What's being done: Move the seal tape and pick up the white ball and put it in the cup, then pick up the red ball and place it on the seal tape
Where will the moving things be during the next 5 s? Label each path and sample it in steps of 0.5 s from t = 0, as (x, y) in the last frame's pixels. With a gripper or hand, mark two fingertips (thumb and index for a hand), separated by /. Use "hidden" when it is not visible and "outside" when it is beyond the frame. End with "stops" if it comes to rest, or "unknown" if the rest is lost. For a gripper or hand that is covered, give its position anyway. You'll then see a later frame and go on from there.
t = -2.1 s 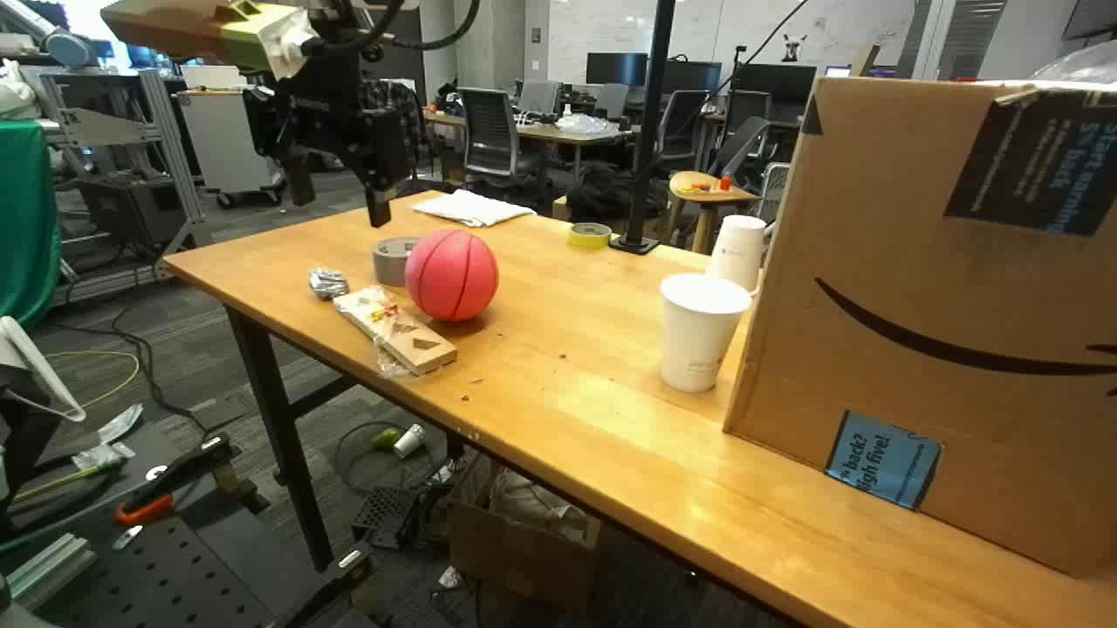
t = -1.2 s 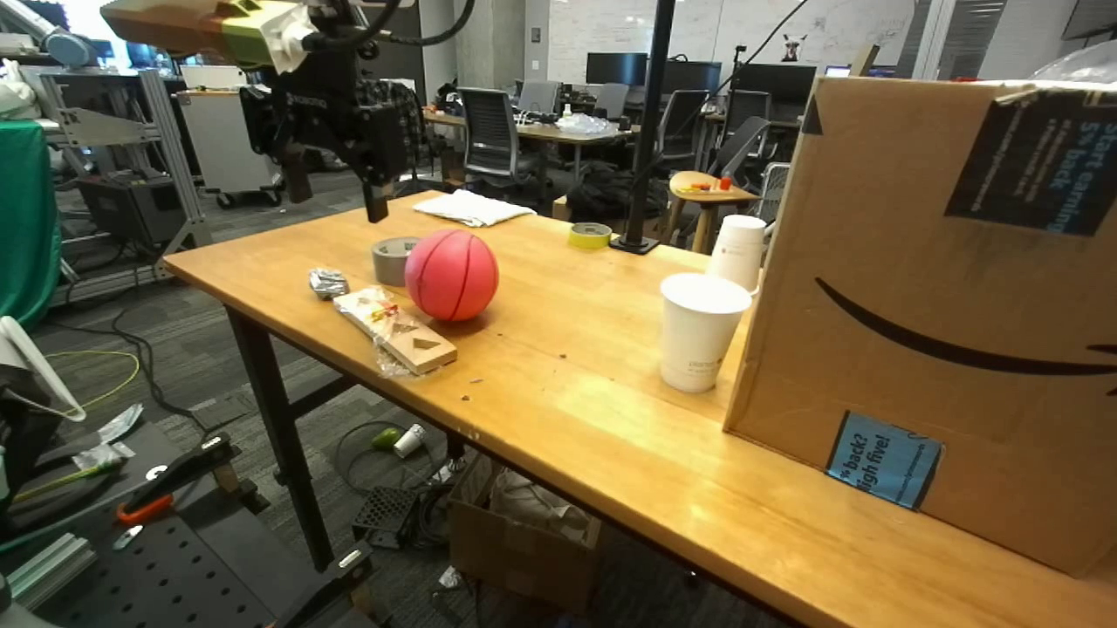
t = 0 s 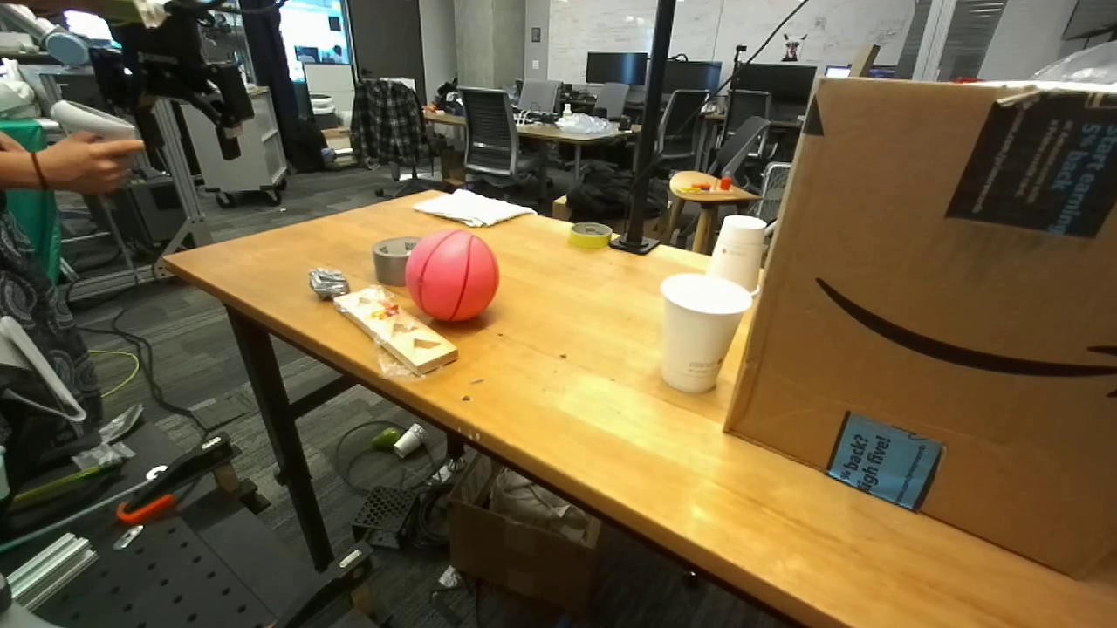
gray duct tape roll: (400, 262) (400, 262) (400, 262) (400, 262) (400, 262) (400, 262) (400, 262) (392, 262) (391, 248) (395, 227) (398, 206)
human hand on the right: (100, 134)/(143, 145) (126, 159)/(172, 173) (75, 191)/(138, 207) (46, 226)/(114, 241) (24, 265)/(98, 277) (8, 274)/(76, 282) (4, 282)/(68, 290) (3, 287)/(56, 297) (25, 260)/(72, 272) (57, 219)/(103, 232) (89, 178)/(134, 192)
human hand on the left: (12, 153)/(28, 152) (27, 167)/(46, 163) (27, 174)/(47, 170) (23, 179)/(43, 177) (20, 189)/(40, 187) (14, 195)/(33, 192) (14, 191)/(33, 188) (15, 190)/(36, 187) (16, 188)/(37, 184) stops
gripper: (231, 158)/(160, 149) (269, 132)/(202, 128) (346, 148)/(286, 143) (376, 173)/(319, 167) (391, 202)/(336, 195) (395, 231)/(341, 223) (394, 245)/(341, 237) (377, 259)/(352, 256) (368, 262)/(361, 261) (374, 250)/(367, 249) (377, 206)/(370, 206)

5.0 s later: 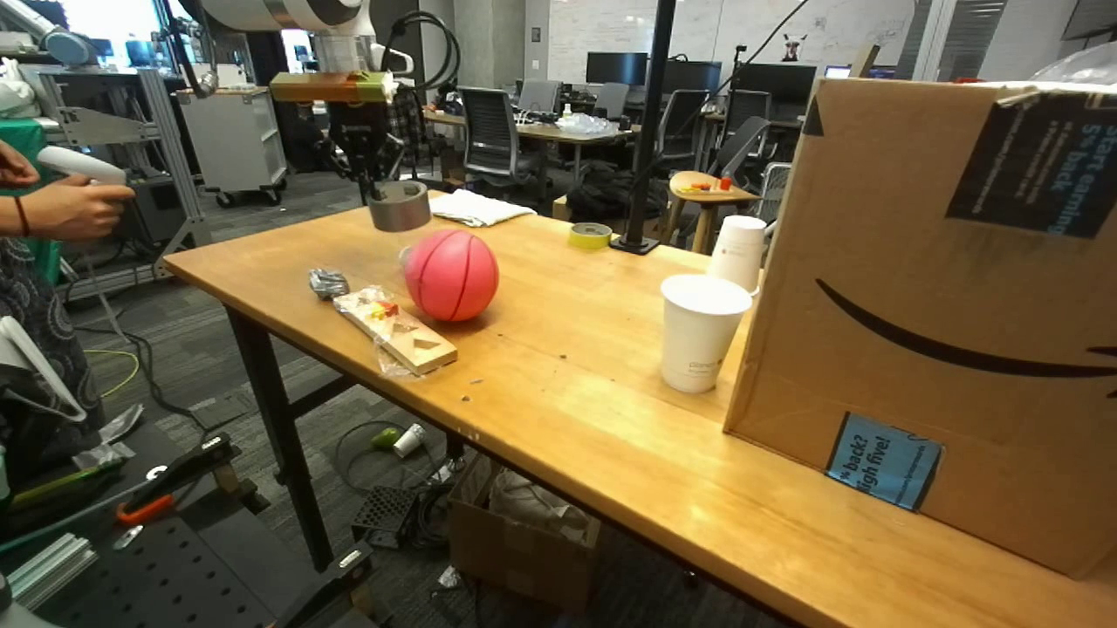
gray duct tape roll: (398, 206) (362, 203) (341, 216) (341, 246) (339, 256) stops
small white ball: (410, 258) hidden hidden (499, 237) (530, 235) (552, 236) stops
human hand on the right: (89, 178)/(134, 192) (90, 210)/(135, 226) (90, 242)/(135, 259) (92, 252)/(141, 266) (109, 232)/(160, 245) (137, 213)/(183, 227) (131, 220)/(178, 234) outside outside outside outside
human hand on the left: (17, 181)/(38, 178) (12, 188)/(31, 184) (7, 196)/(24, 193) (6, 202)/(22, 199) (8, 201)/(26, 198) (9, 199)/(28, 195) (16, 199)/(35, 195) (25, 196)/(48, 190) outside outside outside
gripper: (377, 206)/(370, 206) (326, 190)/(319, 190) (317, 216)/(310, 217) (317, 253)/(308, 253) (326, 248)/(290, 250) (341, 202)/(284, 206) (348, 196)/(292, 199) (354, 194)/(298, 198) (354, 194)/(299, 198) (362, 193)/(307, 198) (407, 159)/(358, 170)

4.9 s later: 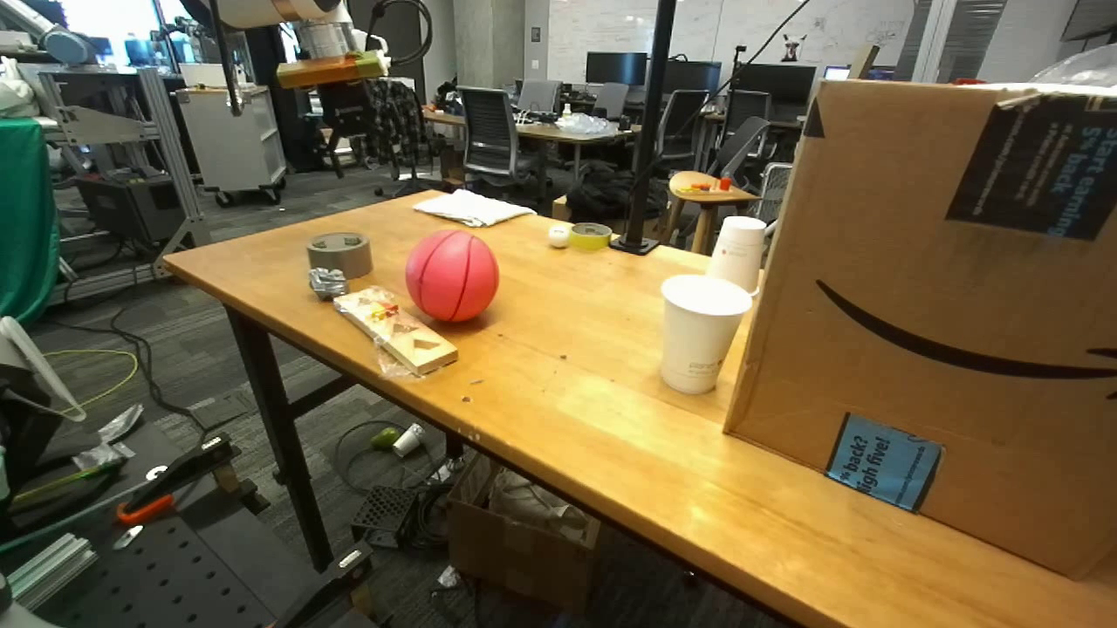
gripper: (395, 168)/(344, 178) (441, 148)/(396, 161) (503, 155)/(460, 169) (546, 169)/(504, 184) (573, 191)/(530, 205) (588, 204)/(544, 216) (583, 211)/(540, 223) (594, 218)/(550, 229) (589, 226)/(545, 236) (585, 229)/(543, 238) (579, 238)/(543, 245)

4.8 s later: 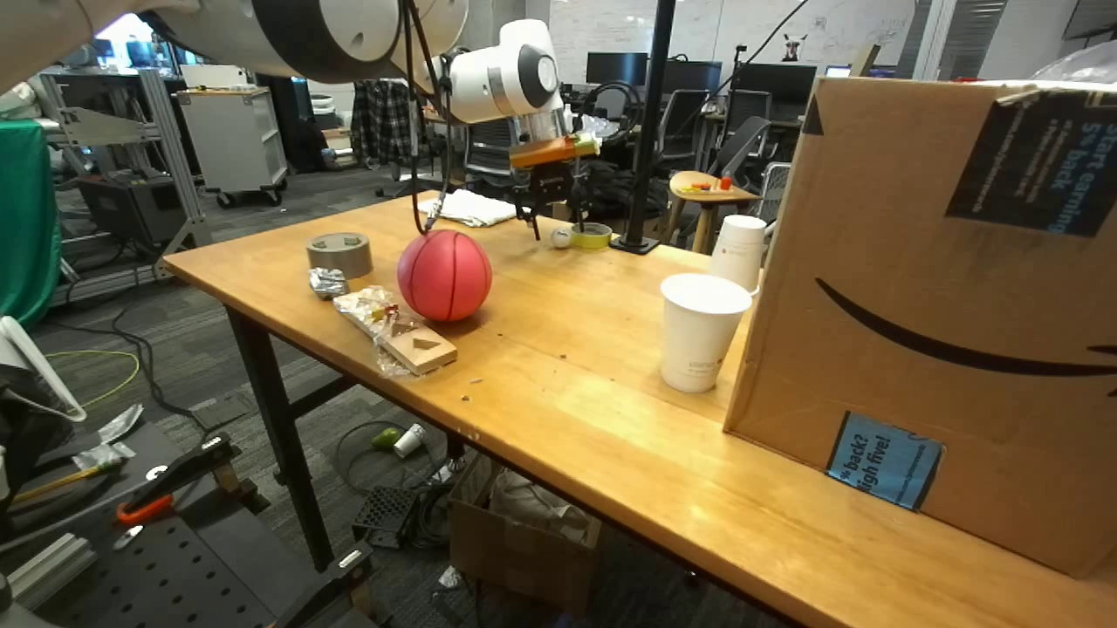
small white ball: (562, 237) (561, 237) (559, 236) (558, 226) (566, 204) (580, 186) (593, 194) (606, 207) (646, 189) (688, 170) (710, 162)
gripper: (582, 233)/(541, 242) (576, 240)/(553, 245) (573, 239)/(550, 243) (571, 231)/(549, 235) (580, 205)/(558, 211) (595, 183)/(572, 191) (605, 199)/(582, 206) (622, 207)/(596, 216) (661, 200)/(634, 212) (713, 172)/(684, 192) (731, 149)/(702, 174)

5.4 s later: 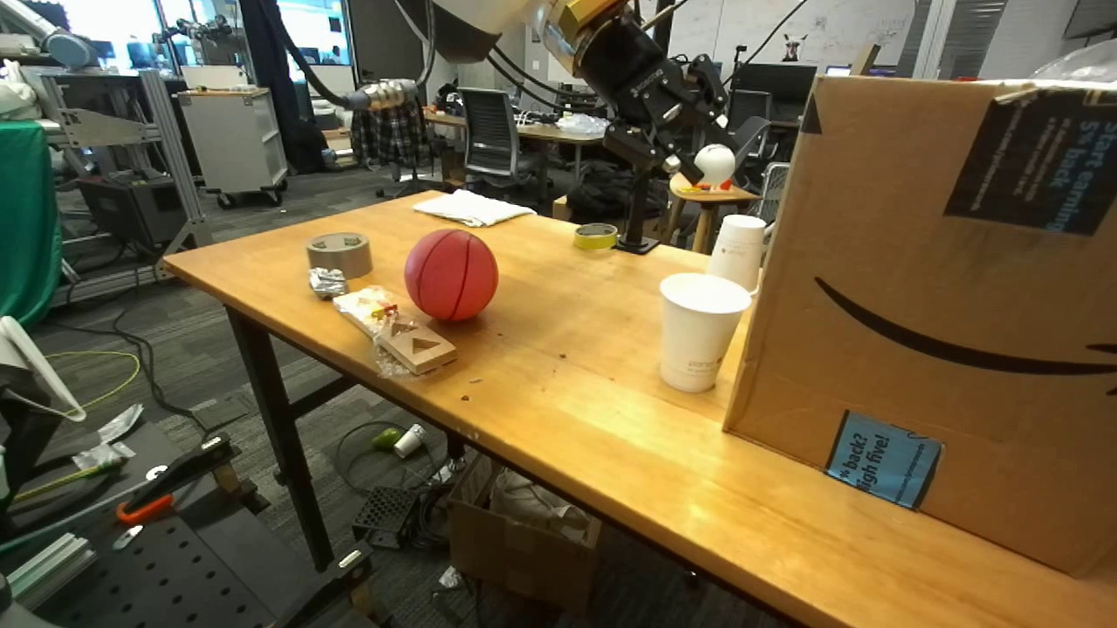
small white ball: (714, 164) (707, 157) (689, 174) (688, 179) (685, 261) hidden hidden hidden hidden hidden hidden
gripper: (734, 153)/(704, 179) (731, 146)/(699, 173) (708, 163)/(676, 188) (707, 169)/(676, 194) (715, 171)/(683, 196) (724, 154)/(662, 201) (712, 155)/(650, 201) (649, 174)/(582, 210) (554, 198)/(485, 215) (503, 192)/(434, 202) (489, 209)/(419, 216)

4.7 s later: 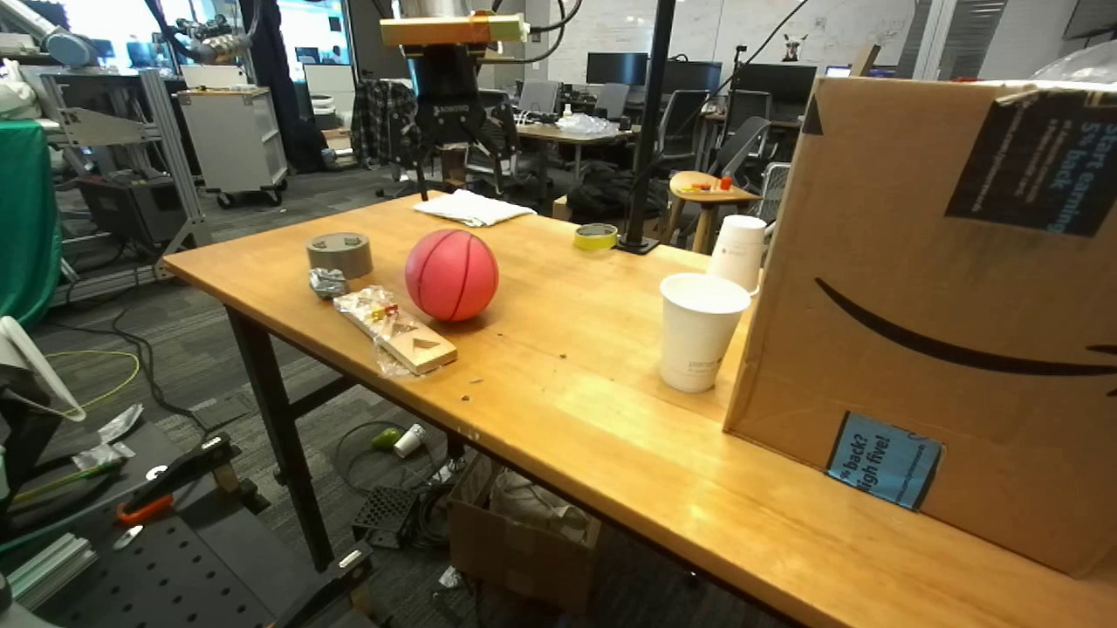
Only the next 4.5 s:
red toy basketball: (452, 276) (452, 276) (452, 276) (452, 276) (453, 276) (455, 275) (458, 271) (467, 238) (451, 203) (422, 174)
gripper: (499, 194)/(430, 203) (480, 217)/(409, 222) (465, 229)/(394, 232) (471, 225)/(403, 230) (475, 237)/(408, 241) (479, 243)/(416, 247) (469, 246)/(441, 248) (470, 229)/(455, 231) (464, 157)/(452, 159) (426, 153)/(414, 153)

